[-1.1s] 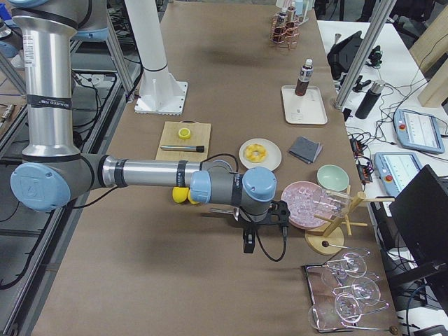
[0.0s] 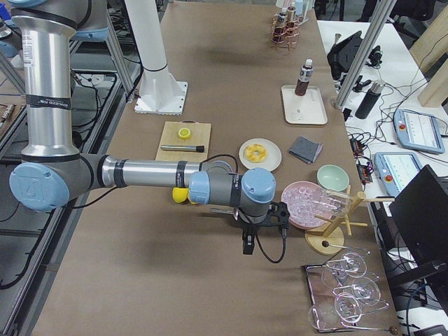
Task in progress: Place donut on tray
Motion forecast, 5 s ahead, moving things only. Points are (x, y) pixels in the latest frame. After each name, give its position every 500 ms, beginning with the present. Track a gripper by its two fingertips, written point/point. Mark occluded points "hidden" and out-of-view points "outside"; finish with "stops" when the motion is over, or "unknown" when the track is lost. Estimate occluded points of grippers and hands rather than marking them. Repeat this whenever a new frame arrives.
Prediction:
white round plate: (260, 155) (260, 155) (260, 155) (260, 155) (260, 155) (260, 155) (260, 155) (260, 155) (260, 151) (261, 146) (266, 135)
black gripper: (248, 254)/(248, 246) (248, 253)/(248, 245) (251, 240)/(251, 233) (258, 208)/(258, 201) (264, 180)/(264, 174) (262, 181)/(262, 175) (260, 181)/(260, 174) (258, 179)/(258, 173) (258, 173)/(259, 168) (259, 166)/(259, 161) (263, 154)/(264, 149)

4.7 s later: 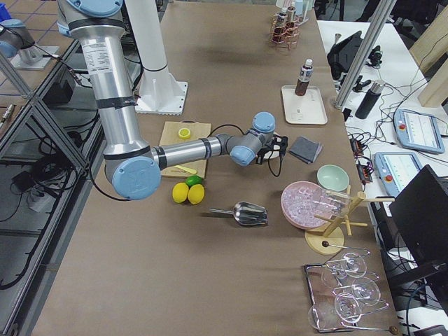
white round plate: (262, 144) (269, 129) (289, 109) (302, 103) (307, 101) (307, 106) stops
black gripper: (259, 164)/(260, 159) (266, 148)/(267, 143) (286, 127)/(287, 123) (298, 118)/(299, 114) (304, 114)/(305, 111) (303, 118)/(304, 114) (298, 133)/(299, 129) (290, 155)/(292, 150) (268, 179)/(269, 173) (251, 203)/(252, 197) (246, 228)/(248, 221)

